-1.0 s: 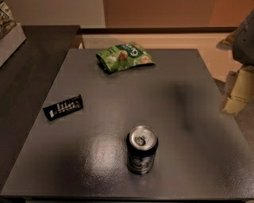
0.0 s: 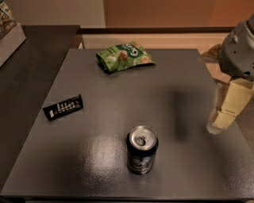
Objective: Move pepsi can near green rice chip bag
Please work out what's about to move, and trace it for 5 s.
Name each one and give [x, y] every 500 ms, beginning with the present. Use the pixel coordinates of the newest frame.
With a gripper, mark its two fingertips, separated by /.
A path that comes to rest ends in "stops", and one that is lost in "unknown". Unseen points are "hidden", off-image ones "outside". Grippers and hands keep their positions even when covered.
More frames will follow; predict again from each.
dark blue pepsi can: [142, 150] [142, 150] [142, 150] [142, 150] [142, 150] [142, 145] [143, 132] [144, 118] [143, 96] [140, 83] [140, 76]
robot gripper: [213, 131]/[199, 58] [198, 154]/[178, 75] [178, 175]/[156, 91] [165, 183]/[143, 97] [155, 184]/[134, 104] [148, 175]/[131, 108] [145, 154]/[133, 103] [142, 133]/[135, 98] [137, 105]/[136, 81] [133, 89]/[135, 70] [132, 80]/[135, 64]

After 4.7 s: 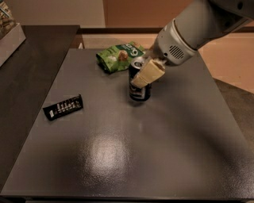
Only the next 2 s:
dark blue pepsi can: [140, 79] [140, 75] [140, 70] [140, 67] [140, 65]
robot gripper: [132, 84]/[135, 66] [132, 78]/[136, 63] [132, 72]/[136, 60] [132, 67]/[137, 57] [132, 65]/[137, 56]

